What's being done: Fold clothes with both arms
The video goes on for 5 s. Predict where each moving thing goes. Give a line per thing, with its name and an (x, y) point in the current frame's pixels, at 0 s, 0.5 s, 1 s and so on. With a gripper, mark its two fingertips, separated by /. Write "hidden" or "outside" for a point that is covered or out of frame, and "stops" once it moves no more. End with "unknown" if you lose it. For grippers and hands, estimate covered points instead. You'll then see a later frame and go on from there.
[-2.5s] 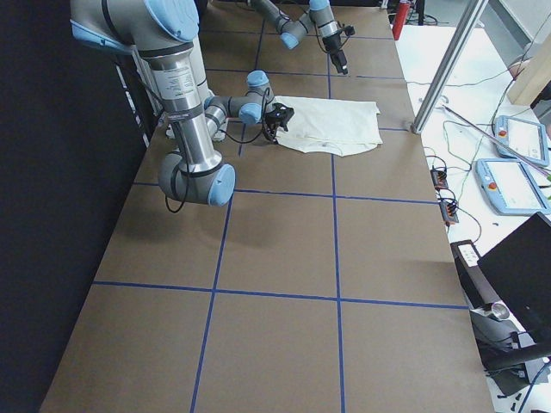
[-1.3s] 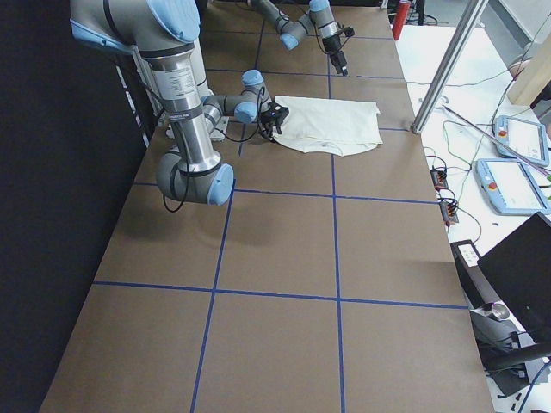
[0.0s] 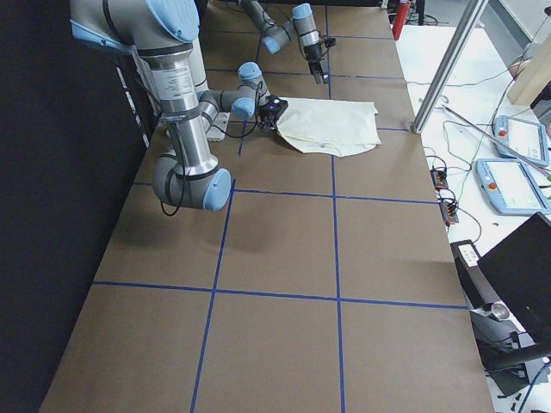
white cloth garment: (328, 126) (327, 126) (327, 127) (327, 127) (327, 127) (326, 126) (319, 125) (314, 125) (318, 127) (321, 129) (324, 130)
robot's left gripper: (320, 85)/(327, 86) (283, 93)/(290, 96) (268, 100)/(275, 105) (269, 102)/(273, 106) (269, 102)/(273, 106) (271, 104)/(272, 104) (270, 99)/(270, 99) (261, 91)/(261, 91) (285, 87)/(285, 87) (316, 88)/(317, 88) (328, 98)/(328, 98)
robot's right gripper: (277, 131)/(277, 131) (275, 130)/(275, 131) (275, 130)/(274, 130) (275, 130)/(274, 130) (275, 130)/(275, 130) (275, 130)/(275, 131) (274, 127)/(274, 128) (260, 119)/(260, 119) (288, 118)/(288, 118) (322, 127)/(322, 127) (337, 133)/(337, 133)

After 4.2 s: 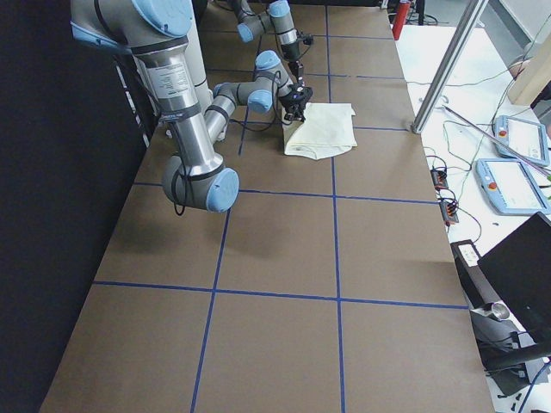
robot's left gripper: (301, 86)/(301, 86) (323, 93)/(323, 93) (331, 97)/(332, 97) (338, 96)/(338, 97) (342, 101)/(342, 101) (345, 98)/(347, 100) (328, 98)/(329, 99) (320, 100)/(320, 100) (320, 96)/(320, 96) (322, 100)/(322, 100) (321, 102)/(321, 102)
robot's right gripper: (304, 121)/(304, 121) (332, 130)/(331, 130) (339, 133)/(339, 133) (346, 137)/(346, 137) stops

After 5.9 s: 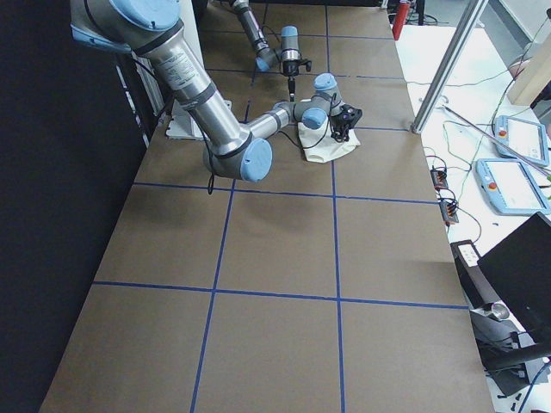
robot's left gripper: (293, 104)/(293, 104) (293, 101)/(293, 101) (310, 106)/(310, 106) (310, 109)/(310, 109) (307, 106)/(307, 106) (305, 105)/(306, 105) (306, 91)/(306, 91) (318, 67)/(318, 67) (323, 28)/(323, 28) outside outside
robot's right gripper: (348, 140)/(347, 140) (348, 141)/(348, 142) (348, 142)/(348, 142) (348, 142)/(348, 143) (348, 144)/(348, 144) (352, 135)/(346, 143) (347, 118)/(337, 135) (333, 122)/(323, 139) (323, 159)/(318, 178) (324, 203)/(323, 227) (304, 227)/(304, 255)

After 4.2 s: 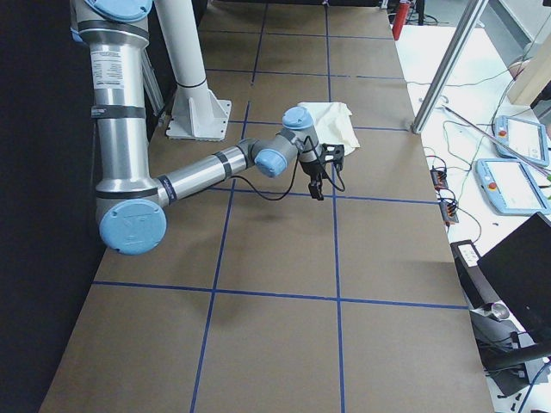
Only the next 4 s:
robot's left gripper: (327, 10)/(327, 10) outside outside outside outside outside stops
robot's right gripper: (325, 180)/(322, 200) (316, 216)/(316, 243) (298, 235)/(298, 263) (295, 242)/(294, 270) stops

